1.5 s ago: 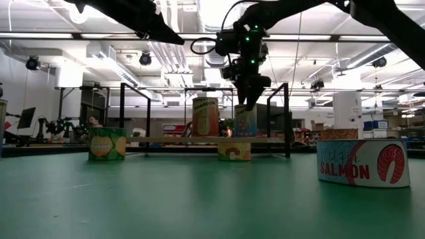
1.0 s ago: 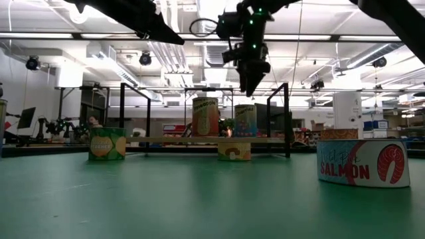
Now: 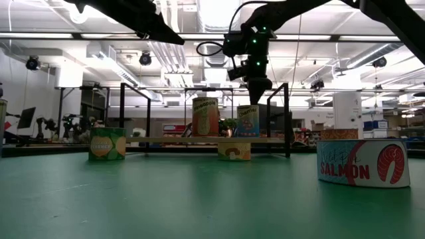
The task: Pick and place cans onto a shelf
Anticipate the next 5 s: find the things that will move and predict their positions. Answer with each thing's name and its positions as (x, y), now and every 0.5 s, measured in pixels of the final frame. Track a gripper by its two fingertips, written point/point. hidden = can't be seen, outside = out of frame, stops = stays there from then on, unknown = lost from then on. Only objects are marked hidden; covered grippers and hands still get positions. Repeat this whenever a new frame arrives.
blue and green peas can: (1, 128) (1, 128) (1, 128) (1, 128) (1, 128) (1, 128) (3, 128) (13, 128) (23, 127) (23, 127) (30, 120)
robot's left gripper: (182, 42)/(182, 42) (182, 42)/(182, 42) (182, 42)/(182, 42) (177, 42)/(177, 42) (124, 57)/(124, 57) (2, 88)/(2, 88) outside (61, 81)/(61, 81) (13, 85)/(16, 77) (21, 90)/(39, 77) (16, 104)/(35, 94)
robot's right gripper: (252, 107)/(252, 107) (248, 107)/(248, 107) (250, 107)/(250, 107) (232, 59)/(232, 59) (221, 24)/(221, 24) (218, 29)/(218, 29) (221, 30)/(221, 30) (221, 30)/(221, 30) (221, 32)/(221, 32) (223, 35)/(223, 35) (223, 35)/(223, 35)

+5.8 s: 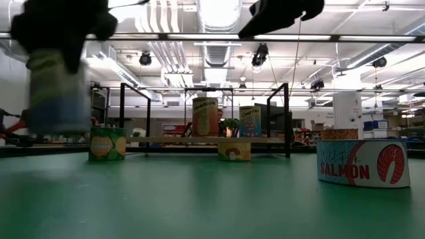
blue and green peas can: (59, 92) (122, 87) (186, 81) (249, 76) (243, 90) (236, 105) (231, 117) stops
robot's left gripper: (53, 86)/(70, 73) (155, 46)/(171, 27) (212, 40)/(228, 27) (238, 64)/(251, 62) (239, 89)/(253, 92) (247, 85)/(261, 87) (232, 65)/(237, 66) (219, 61)/(223, 59) (221, 92)/(222, 92) (233, 105)/(233, 105) (232, 105)/(232, 105)
robot's right gripper: (240, 36)/(240, 36) (269, 20)/(269, 20) outside outside outside outside (292, 10)/(292, 10) (259, 29)/(259, 29) (230, 68)/(230, 68) (222, 93)/(222, 93) (227, 104)/(227, 104)

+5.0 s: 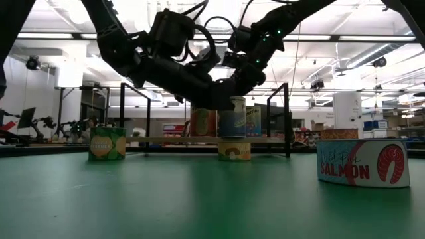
blue and green peas can: (232, 117) (238, 113) (244, 113) (248, 117) (250, 118) stops
robot's left gripper: (232, 105)/(232, 105) (231, 105)/(231, 105) (236, 99)/(236, 99) (240, 106)/(240, 106) (240, 103)/(240, 103) (242, 77)/(242, 77) (180, 14)/(180, 14) outside stops
robot's right gripper: (227, 104)/(227, 104) (247, 95)/(247, 95) (250, 98)/(250, 98) (260, 103)/(260, 103) (257, 89)/(257, 89) (247, 85)/(247, 85) (242, 94)/(242, 94) (243, 102)/(243, 102) (244, 103)/(244, 103) (241, 99)/(241, 99) (223, 85)/(223, 85)

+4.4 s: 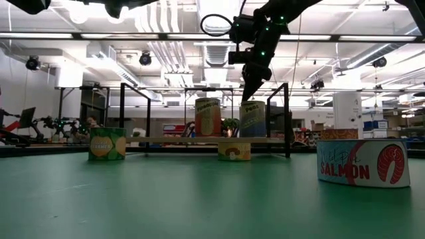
robot's right gripper: (242, 101)/(242, 101) (225, 84)/(225, 84) (222, 102)/(222, 102) (216, 105)/(216, 105) (213, 105)/(213, 105) (206, 90)/(206, 90) (199, 98)/(199, 98) (205, 102)/(205, 102) (206, 103)/(206, 103) (206, 103)/(206, 103) (203, 81)/(203, 81)

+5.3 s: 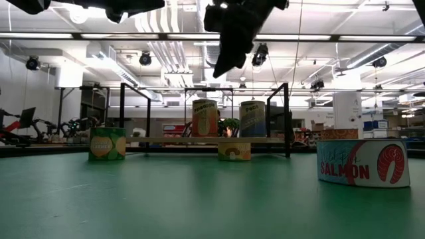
green peaches can: (107, 143) (107, 143) (107, 143) (107, 143) (107, 143) (107, 143) (107, 143) (109, 142) (113, 142) (126, 131) (151, 97)
robot's left gripper: (162, 3)/(162, 3) (162, 8)/(162, 8) (116, 90)/(116, 90) (95, 112)/(96, 112) (102, 112)/(117, 110) (97, 122)/(113, 122) (94, 125)/(112, 125) (101, 128)/(122, 126) (98, 137)/(119, 139) (105, 137)/(124, 138) (144, 94)/(152, 89)
robot's right gripper: (215, 77)/(215, 77) (238, 113)/(238, 113) (225, 57)/(225, 57) (234, 39)/(234, 39) (235, 41)/(235, 41) stops

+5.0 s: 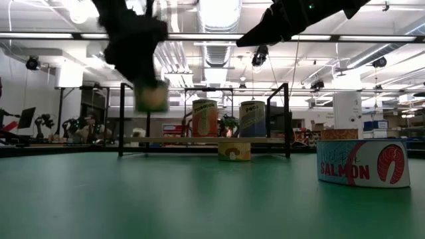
green peaches can: (151, 97) (175, 80) (171, 112) (171, 119) (170, 122) (168, 125) (167, 127) (167, 127) (168, 127) (164, 127) (159, 127)
robot's left gripper: (144, 94)/(152, 89) (169, 76)/(178, 76) (165, 106)/(176, 108) (166, 112)/(176, 116) (166, 113)/(176, 116) (164, 113)/(177, 117) (162, 98)/(169, 101) (166, 110)/(166, 110) (165, 121)/(165, 121) (161, 121)/(161, 121) (156, 120)/(156, 120)

